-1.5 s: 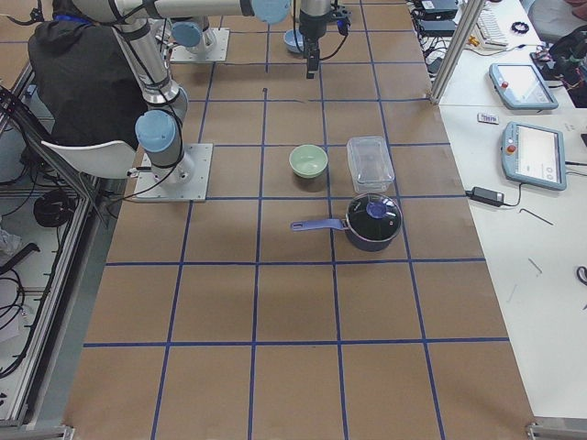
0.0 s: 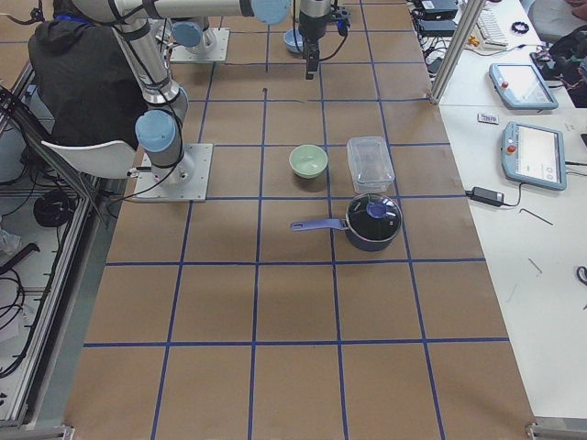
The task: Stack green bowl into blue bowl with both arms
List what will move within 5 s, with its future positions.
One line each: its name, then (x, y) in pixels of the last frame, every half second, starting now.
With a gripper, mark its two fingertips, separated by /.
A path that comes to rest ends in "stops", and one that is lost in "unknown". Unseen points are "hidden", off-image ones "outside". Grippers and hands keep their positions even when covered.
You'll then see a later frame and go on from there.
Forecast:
green bowl: (308, 161) (308, 161) (308, 161) (308, 161) (308, 161) (308, 161) (308, 161) (308, 161) (312, 155) (317, 149) (319, 131)
blue bowl: (297, 41) (297, 41) (297, 41) (297, 41) (301, 46) (305, 52) (309, 59) (308, 77) hidden hidden hidden
left gripper: outside outside outside (298, 39)/(298, 35) (301, 44)/(301, 40) (304, 50)/(304, 47) (307, 56)/(307, 53) (305, 75)/(305, 72) (308, 76)/(308, 72) (310, 76)/(310, 72) outside
right gripper: (309, 80)/(311, 74) (312, 88)/(314, 82) (310, 124)/(312, 118) (309, 161)/(311, 154) (309, 173)/(311, 166) (309, 178)/(311, 171) (310, 183)/(312, 176) (308, 182)/(310, 177) (312, 176)/(313, 171) (315, 170)/(317, 165) (316, 150)/(318, 146)

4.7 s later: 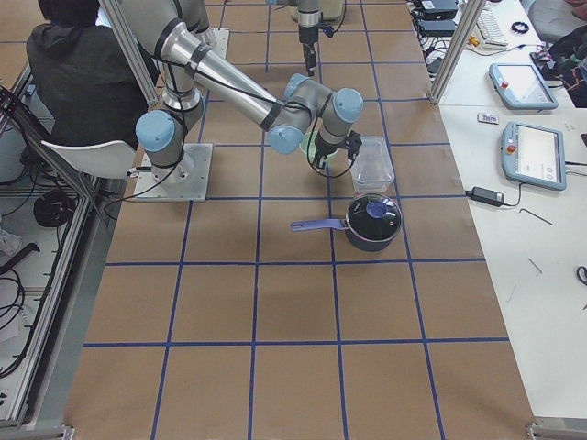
green bowl: (318, 147) (319, 122) (320, 97) (315, 90) (307, 91) (303, 92) stops
right gripper: (316, 168)/(318, 163) (316, 140)/(317, 136) (316, 112)/(317, 108) (313, 103)/(313, 99) (308, 103)/(309, 98) (312, 102)/(313, 97) (321, 102)/(321, 96) (330, 101)/(330, 94) (324, 92)/(324, 86) (318, 84)/(318, 78) (313, 78)/(314, 72)

